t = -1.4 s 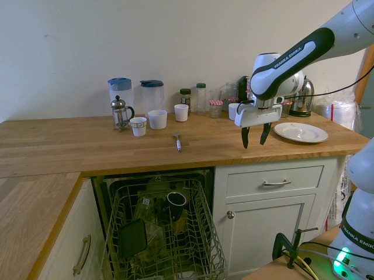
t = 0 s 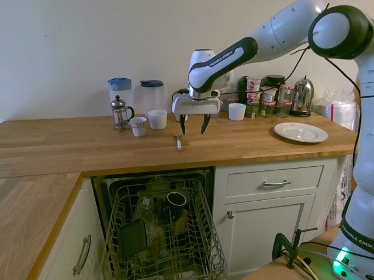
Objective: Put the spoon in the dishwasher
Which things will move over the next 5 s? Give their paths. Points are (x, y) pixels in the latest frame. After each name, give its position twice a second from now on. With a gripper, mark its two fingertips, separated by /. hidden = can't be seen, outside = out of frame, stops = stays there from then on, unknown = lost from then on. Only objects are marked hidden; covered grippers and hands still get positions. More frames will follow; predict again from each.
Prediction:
metal spoon with white handle: (178, 142) (178, 142) (178, 142) (178, 142) (178, 142) (180, 142) (185, 139) (191, 134) (195, 132) (193, 136) (188, 153)
robot gripper: (184, 135)/(202, 134) (177, 137)/(195, 136) (170, 138)/(188, 138) (171, 140)/(188, 140) (172, 141)/(188, 140) (177, 140)/(185, 140) (184, 138)/(186, 138) (190, 133)/(191, 133) (193, 131)/(195, 131) (191, 135)/(193, 135) (187, 151)/(189, 151)

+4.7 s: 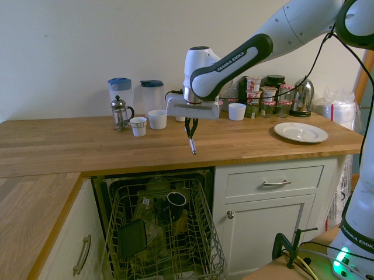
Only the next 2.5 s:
metal spoon with white handle: (191, 139) (186, 168) (190, 202) (190, 230) (186, 243) (185, 246)
robot gripper: (189, 138)/(191, 138) (184, 164)/(186, 164) (187, 195)/(189, 195) (187, 223)/(189, 223) (183, 234)/(186, 234) (183, 237)/(185, 237)

